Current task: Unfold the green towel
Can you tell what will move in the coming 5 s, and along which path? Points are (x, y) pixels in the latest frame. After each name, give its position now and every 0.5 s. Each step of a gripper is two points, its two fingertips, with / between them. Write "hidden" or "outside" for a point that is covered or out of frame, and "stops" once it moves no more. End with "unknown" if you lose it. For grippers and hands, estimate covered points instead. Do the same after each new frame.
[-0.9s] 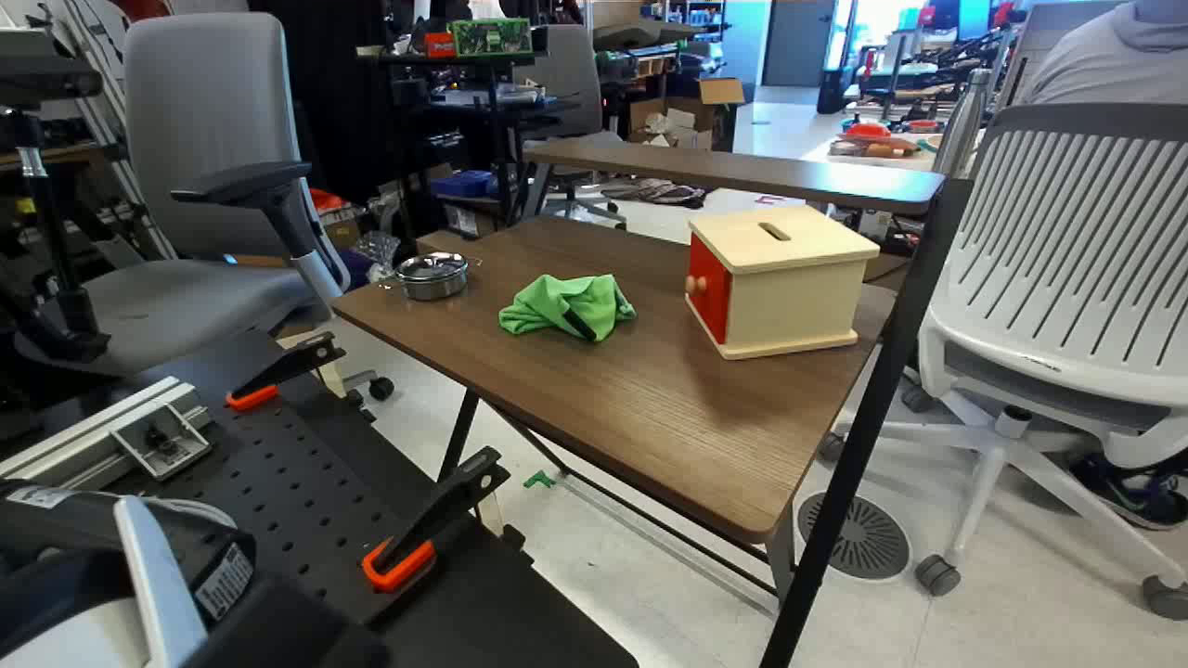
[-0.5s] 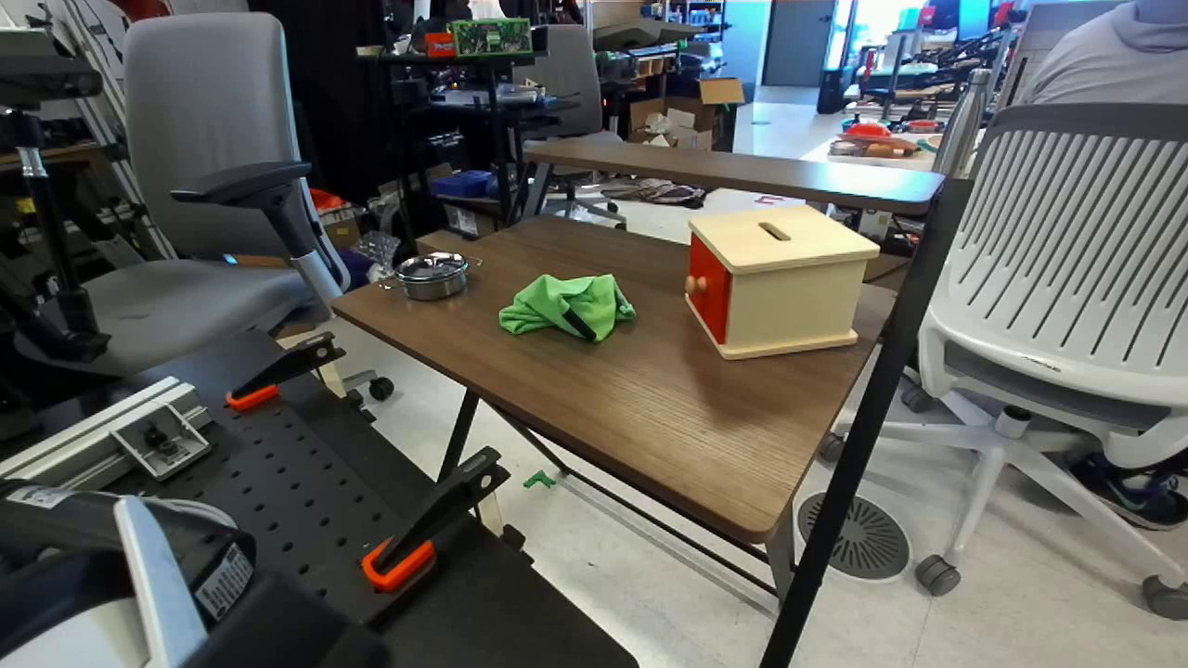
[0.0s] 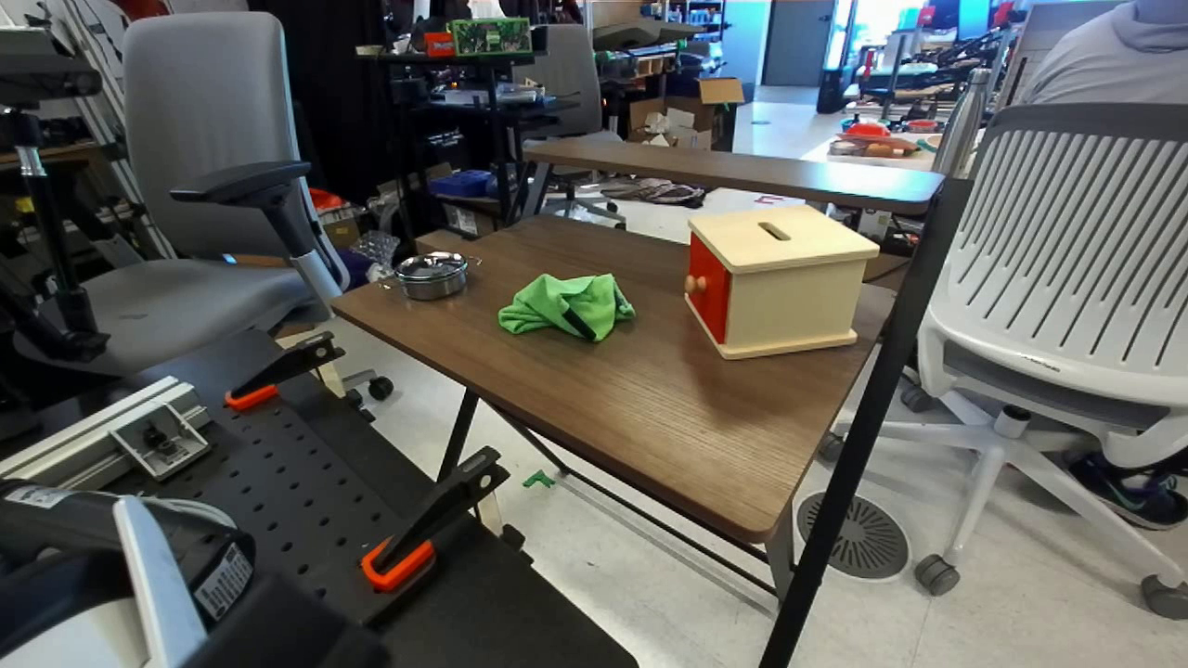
gripper: outside (469, 38)/(417, 13) (511, 184)/(466, 172) (551, 262)/(504, 244) (582, 295)/(531, 274) (573, 314)/(526, 297) (559, 308)/(544, 303) (570, 293)/(554, 289) (571, 293)/(563, 291) (560, 291)/(560, 291) (532, 228)/(531, 228)

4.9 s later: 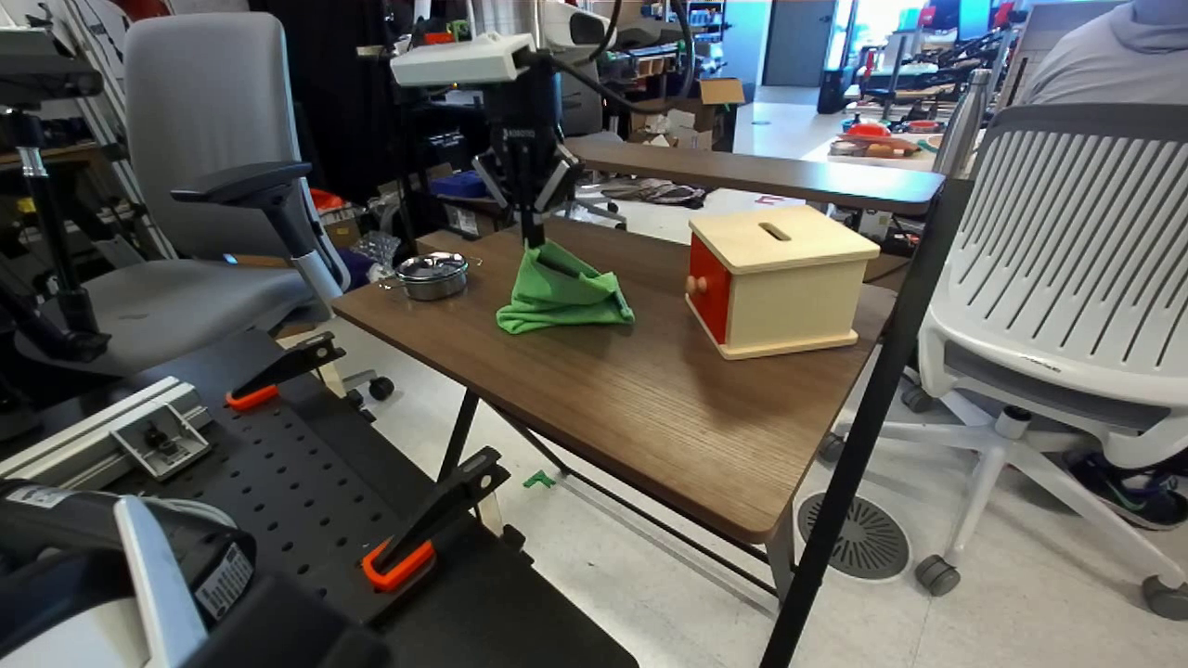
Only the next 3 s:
gripper: (536, 249)/(536, 249) (528, 191)/(527, 191) (534, 194)/(534, 194) (543, 208)/(542, 209) (544, 225)/(544, 225) (543, 235)/(543, 235) (555, 239)/(534, 240)

